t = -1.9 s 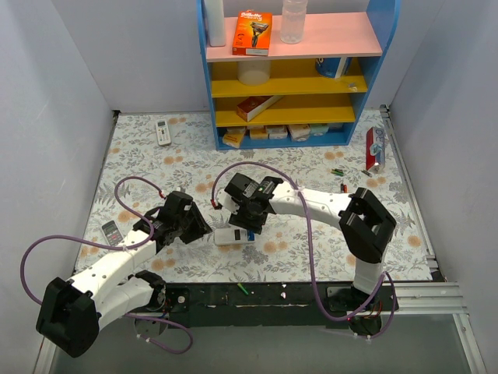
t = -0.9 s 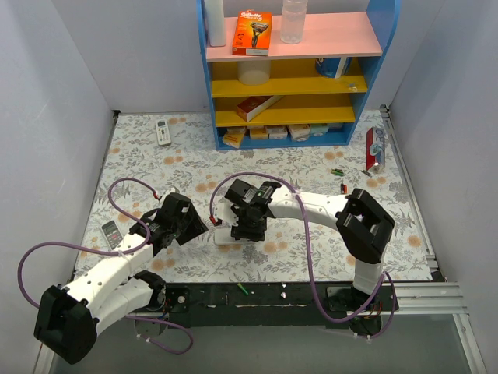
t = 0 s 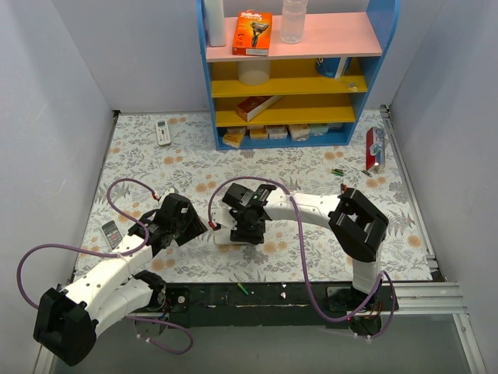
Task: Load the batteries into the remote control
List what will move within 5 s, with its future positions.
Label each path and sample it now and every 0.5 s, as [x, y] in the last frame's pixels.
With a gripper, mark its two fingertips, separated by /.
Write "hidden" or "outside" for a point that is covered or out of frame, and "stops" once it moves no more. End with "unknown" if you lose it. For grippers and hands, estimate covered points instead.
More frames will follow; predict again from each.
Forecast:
robot's left gripper: [194, 235]/[206, 228] [194, 235]/[206, 228] [194, 235]/[206, 228] [194, 234]/[206, 228] [194, 232]/[209, 225] [206, 215]/[224, 212] [214, 221]/[231, 220] [212, 228]/[229, 226] [210, 231]/[227, 230] [212, 235]/[228, 234] [214, 236]/[230, 235]
robot's right gripper: [254, 243]/[254, 229] [256, 241]/[255, 227] [255, 239]/[255, 224] [253, 239]/[253, 224] [255, 217]/[270, 197] [271, 230]/[282, 227] [263, 236]/[274, 236] [261, 234]/[271, 235] [259, 232]/[268, 233] [256, 231]/[265, 231] [257, 231]/[264, 231]

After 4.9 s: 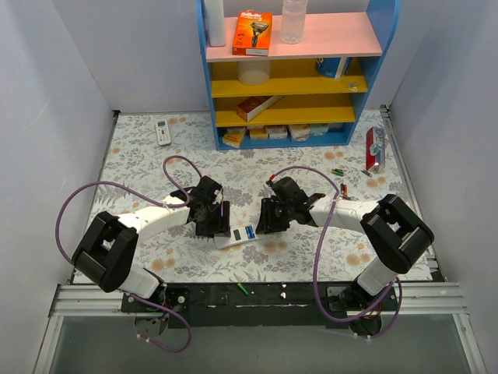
robot's right gripper: [257, 231]/[264, 231] [257, 230]/[263, 230] [254, 226]/[259, 226] [257, 219]/[264, 219] [259, 228]/[265, 228] [258, 231]/[265, 231] [255, 230]/[262, 229] [253, 230]/[259, 229] [254, 228]/[258, 228] [255, 223]/[261, 222] [260, 223]/[268, 223]

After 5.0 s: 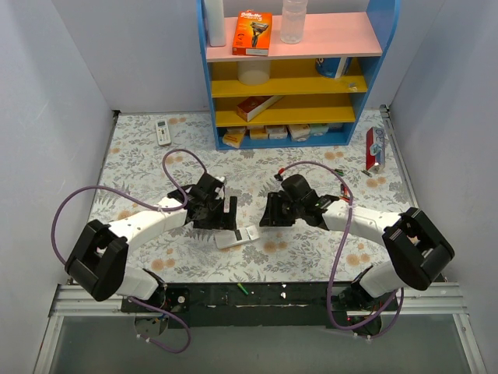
robot's left gripper: [212, 228]/[236, 229] [232, 216]/[253, 231] [241, 221]/[257, 240] [243, 224]/[257, 243] [244, 226]/[256, 243] [246, 228]/[255, 240] [246, 228]/[255, 240] [245, 225]/[258, 242] [239, 214]/[259, 230] [217, 230]/[240, 235] [207, 245]/[228, 243]
robot's right gripper: [260, 223]/[268, 223] [266, 224]/[274, 225] [264, 226]/[271, 227] [259, 229]/[265, 231] [257, 230]/[263, 232] [256, 231]/[261, 233] [257, 232]/[261, 234] [257, 232]/[261, 233] [258, 229]/[263, 229] [254, 228]/[259, 228] [251, 231]/[255, 230]

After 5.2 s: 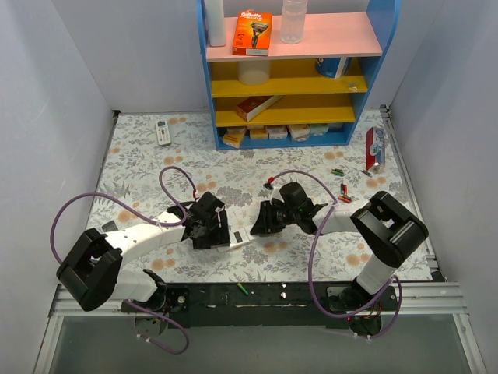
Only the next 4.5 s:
robot's left gripper: [210, 247]/[228, 243] [214, 243]/[229, 239] [215, 243]/[230, 238] [216, 242]/[230, 238] [216, 242]/[230, 238] [216, 242]/[231, 238] [217, 241]/[231, 237] [217, 241]/[231, 237] [217, 240]/[234, 235] [189, 200]/[215, 188]
robot's right gripper: [252, 232]/[256, 231] [252, 232]/[256, 230] [250, 230]/[255, 229] [252, 229]/[259, 227] [258, 228]/[265, 226] [261, 229]/[267, 227] [254, 226]/[261, 224] [251, 230]/[255, 229] [250, 230]/[256, 228] [302, 169]/[325, 171]

